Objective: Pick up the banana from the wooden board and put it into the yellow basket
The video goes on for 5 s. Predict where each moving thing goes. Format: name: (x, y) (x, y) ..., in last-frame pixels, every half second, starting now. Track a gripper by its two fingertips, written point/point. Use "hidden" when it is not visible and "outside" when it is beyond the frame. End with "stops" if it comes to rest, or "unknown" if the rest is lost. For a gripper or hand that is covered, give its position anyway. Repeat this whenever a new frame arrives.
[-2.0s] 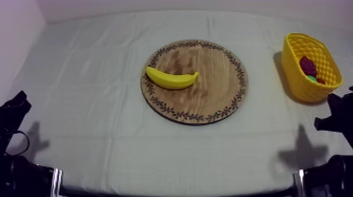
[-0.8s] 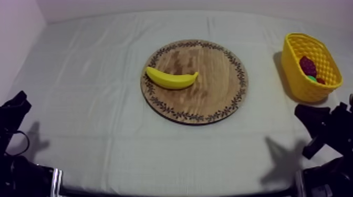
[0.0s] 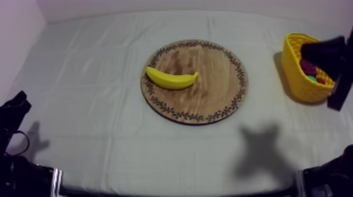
yellow banana: (172, 80) (172, 80) (172, 80) (172, 80) (172, 80) (172, 80) (172, 80) (171, 80) (169, 79) (168, 69) (179, 36)
robot's right gripper: (295, 55)/(295, 54) (245, 25)/(246, 24) (189, 39)/(189, 38) (163, 30)/(167, 21) (159, 51)/(174, 16) (167, 81)/(178, 48) (164, 93)/(175, 64) (162, 98)/(172, 71) (163, 96)/(169, 80) (161, 86)/(166, 75) (172, 52)/(178, 41)

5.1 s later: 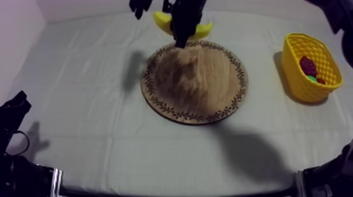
yellow banana: (182, 29) (197, 2) (229, 2) (279, 11) (320, 24) (334, 42) (319, 59) (307, 67) (305, 70) stops
robot's right gripper: (174, 47)/(180, 35) (184, 20)/(191, 7) (202, 15)/(211, 4) (254, 15)/(265, 10) (300, 26)/(311, 24) (316, 41)/(327, 40) (301, 63)/(313, 62) (288, 69)/(310, 67) (294, 58)/(321, 57) (316, 45)/(334, 44) (341, 56)/(343, 56)

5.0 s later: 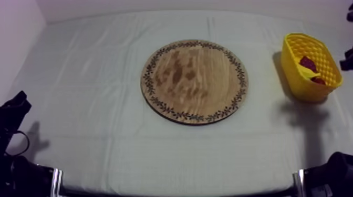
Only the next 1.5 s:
robot's right gripper: (341, 56)/(343, 56) (344, 82)/(344, 82) (332, 94)/(332, 94) (326, 96)/(327, 96)

